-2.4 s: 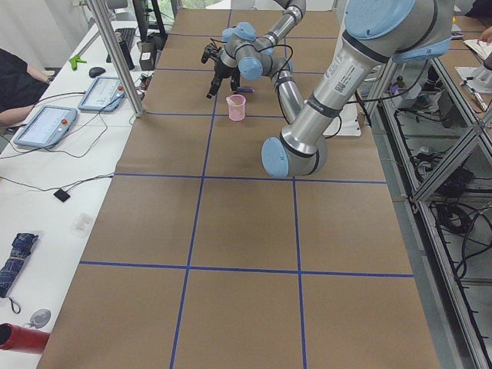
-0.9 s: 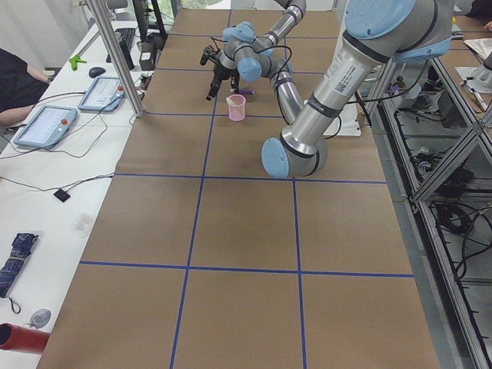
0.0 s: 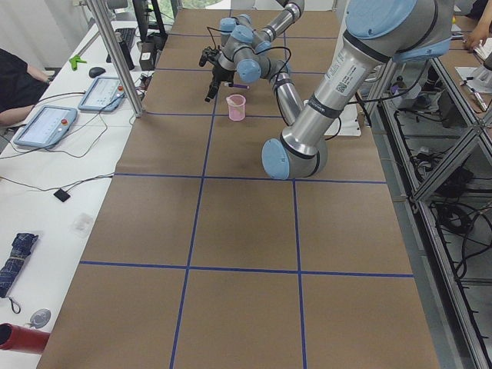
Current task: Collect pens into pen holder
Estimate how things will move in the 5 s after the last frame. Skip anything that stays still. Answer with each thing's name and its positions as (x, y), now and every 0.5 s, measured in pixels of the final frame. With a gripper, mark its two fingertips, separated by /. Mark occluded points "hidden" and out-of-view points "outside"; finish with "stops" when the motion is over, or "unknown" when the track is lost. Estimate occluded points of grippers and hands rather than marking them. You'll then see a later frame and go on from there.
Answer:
purple pen: (238, 86) hidden hidden hidden (224, 82) (230, 89) (233, 95) (235, 100) stops
robot's left gripper: (206, 101)/(211, 89) (197, 116)/(202, 103) (181, 141)/(190, 127) (175, 153)/(185, 139) (174, 158)/(183, 143) (173, 160)/(183, 145) (173, 160)/(182, 146) (173, 161)/(182, 146) (164, 164)/(175, 149) (146, 195)/(159, 176) (146, 227)/(161, 204)
robot's right gripper: (232, 88)/(232, 87) (226, 82)/(227, 81) (214, 75)/(215, 73) (209, 72)/(209, 71) (218, 82)/(218, 80) (225, 87)/(225, 85) (229, 91)/(228, 89) (229, 95)/(229, 84) (227, 84)/(226, 75) (222, 55)/(221, 45) (223, 28)/(220, 19)

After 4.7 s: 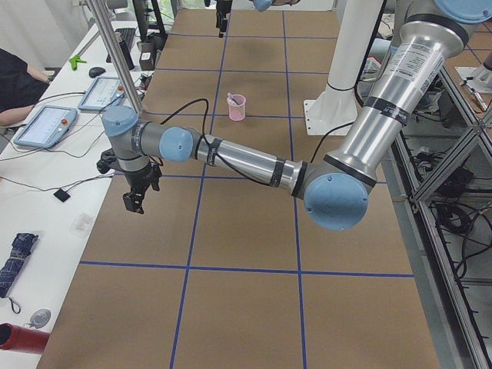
robot's left gripper: (142, 212)/(156, 191) (156, 242)/(170, 219) (163, 261)/(178, 236) (178, 277)/(192, 252) (186, 258)/(196, 232) (190, 258)/(199, 232) (192, 259)/(200, 233) (192, 261)/(200, 235) (192, 261)/(200, 235) (193, 262)/(201, 236) (199, 269)/(206, 242)
robot's right gripper: (221, 40)/(218, 31) (228, 23)/(225, 15) (229, 22)/(228, 13) (229, 18)/(230, 11) (232, 14)/(233, 9) (235, 16)/(235, 11) (236, 14)/(236, 9) (236, 9)/(237, 4) stops

